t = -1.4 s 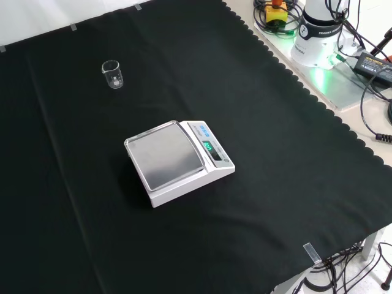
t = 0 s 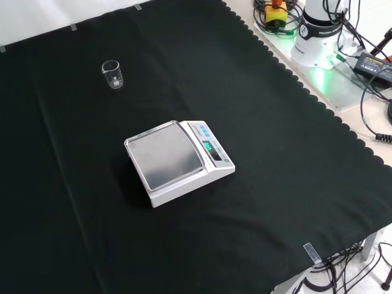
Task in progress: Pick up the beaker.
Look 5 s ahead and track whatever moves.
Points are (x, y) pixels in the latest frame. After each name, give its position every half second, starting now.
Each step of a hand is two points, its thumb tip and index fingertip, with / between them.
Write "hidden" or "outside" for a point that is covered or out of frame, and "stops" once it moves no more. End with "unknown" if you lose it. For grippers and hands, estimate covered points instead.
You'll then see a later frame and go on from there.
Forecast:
white five-fingered robot hand: outside outside (112, 10)/(81, 1) (94, 18)/(60, 6) (93, 28)/(59, 15) (102, 38)/(70, 25) (110, 48)/(79, 36) (115, 58)/(85, 46) (120, 67)/(90, 57) (120, 73)/(92, 64) (120, 78)/(92, 70)

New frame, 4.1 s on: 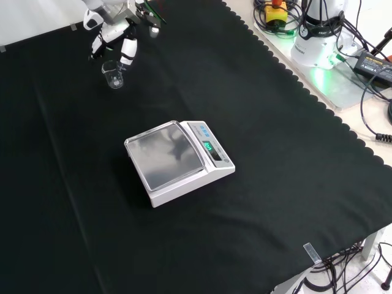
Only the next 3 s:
white five-fingered robot hand: (121, 69)/(91, 59) (120, 74)/(92, 65) (120, 79)/(92, 71) (120, 82)/(98, 73) (120, 82)/(102, 73) (120, 81)/(101, 73) (120, 79)/(100, 72)

